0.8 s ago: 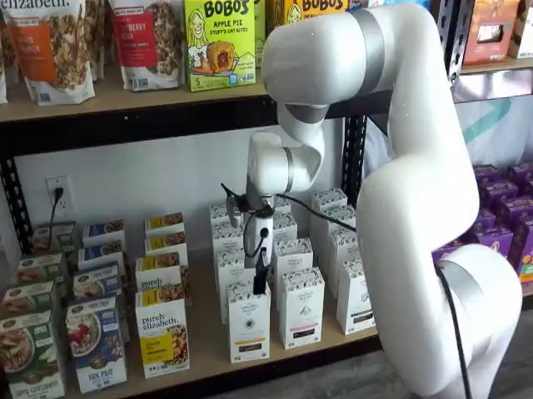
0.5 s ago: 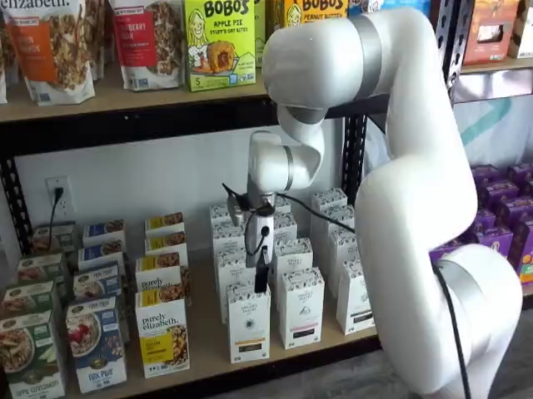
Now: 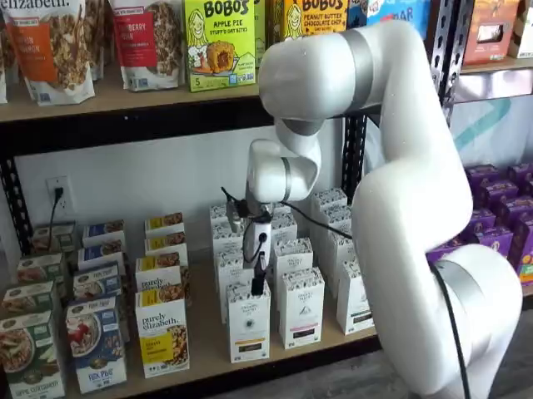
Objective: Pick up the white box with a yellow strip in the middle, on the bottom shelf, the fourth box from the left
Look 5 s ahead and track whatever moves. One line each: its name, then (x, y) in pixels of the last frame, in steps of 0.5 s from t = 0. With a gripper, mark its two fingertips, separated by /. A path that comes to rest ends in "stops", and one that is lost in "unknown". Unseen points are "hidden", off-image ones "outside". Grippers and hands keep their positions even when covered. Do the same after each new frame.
gripper: (256, 291)/(249, 267) (254, 295)/(246, 272) (254, 298)/(247, 274) (254, 301)/(247, 277) (254, 306)/(247, 283) (255, 310)/(248, 286) (254, 311)/(247, 288) (253, 309)/(246, 289) (253, 308)/(247, 289) (254, 308)/(248, 290) (254, 308)/(249, 294)

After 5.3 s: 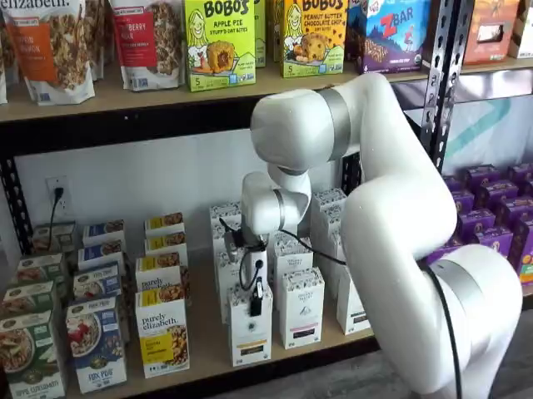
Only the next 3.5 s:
white box with yellow strip: (251, 325) (251, 327) (254, 331) (257, 332) (259, 332) (262, 332) (266, 324) (268, 312)
gripper: (255, 309)/(250, 295) (255, 310)/(251, 296) (258, 311)/(253, 298) (263, 315)/(258, 301) (268, 316)/(263, 301) (269, 314)/(264, 298) (272, 303)/(266, 287) (277, 289)/(270, 273)

